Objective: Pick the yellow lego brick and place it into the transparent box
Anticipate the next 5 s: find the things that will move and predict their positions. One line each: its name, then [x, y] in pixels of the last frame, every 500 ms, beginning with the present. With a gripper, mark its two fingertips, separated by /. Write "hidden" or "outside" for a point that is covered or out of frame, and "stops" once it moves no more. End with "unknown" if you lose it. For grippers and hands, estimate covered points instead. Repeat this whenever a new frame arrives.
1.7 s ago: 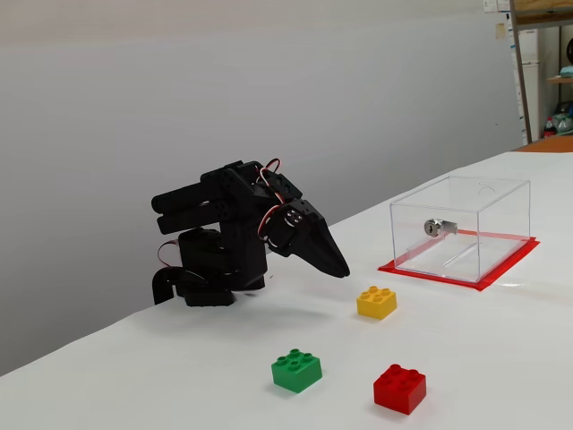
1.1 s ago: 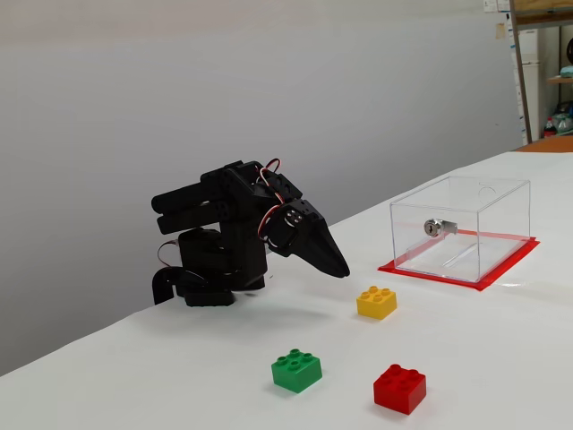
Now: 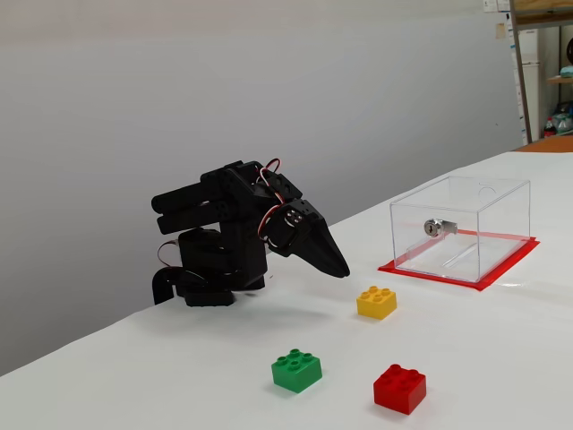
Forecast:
gripper: [340, 290]/[340, 290] [340, 290]/[340, 290] [340, 290]/[340, 290] [340, 290]/[340, 290] [341, 292]/[332, 298] [345, 274]/[325, 289] [341, 275]/[320, 290] [350, 271]/[330, 286] [361, 282]/[344, 298] [369, 280]/[353, 297] [365, 288]/[349, 306]

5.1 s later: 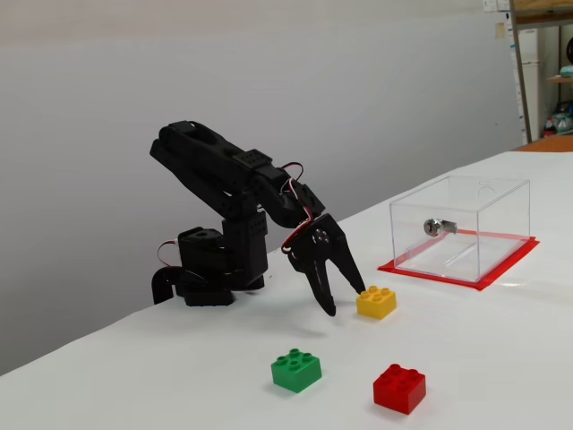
yellow lego brick: [376, 303] [380, 303] [382, 304] [383, 304] [382, 306] [381, 307] [382, 307] [383, 307] [390, 295] [409, 218] [433, 168]
gripper: [361, 296]/[343, 314] [372, 291]/[355, 309] [384, 283]/[369, 301] [385, 283]/[369, 301] [382, 296]/[365, 315] [382, 298]/[364, 317] [381, 305]/[363, 324] [384, 306]/[374, 317] [384, 304]/[377, 313] [409, 223]/[404, 229] [428, 155]/[429, 158]

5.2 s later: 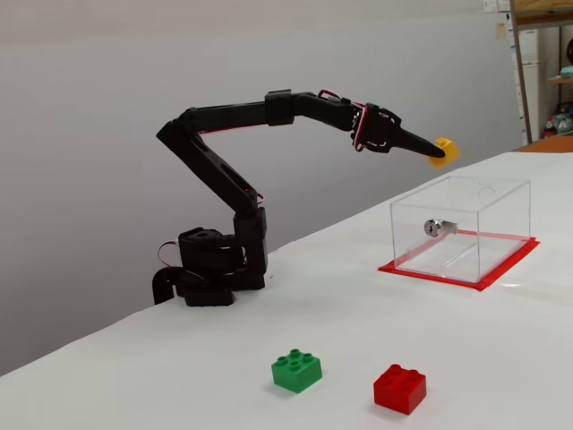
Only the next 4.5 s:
yellow lego brick: [443, 152] [448, 172] [449, 176] [469, 238] [473, 250] stops
gripper: [436, 151]/[440, 154] [442, 170]/[448, 173] [442, 174]/[448, 177] [441, 174]/[457, 181] [441, 156]/[442, 156] [406, 147]/[405, 148] [353, 222]/[353, 223] [348, 262]/[348, 263] [344, 283]/[344, 283] [336, 292]/[336, 293]

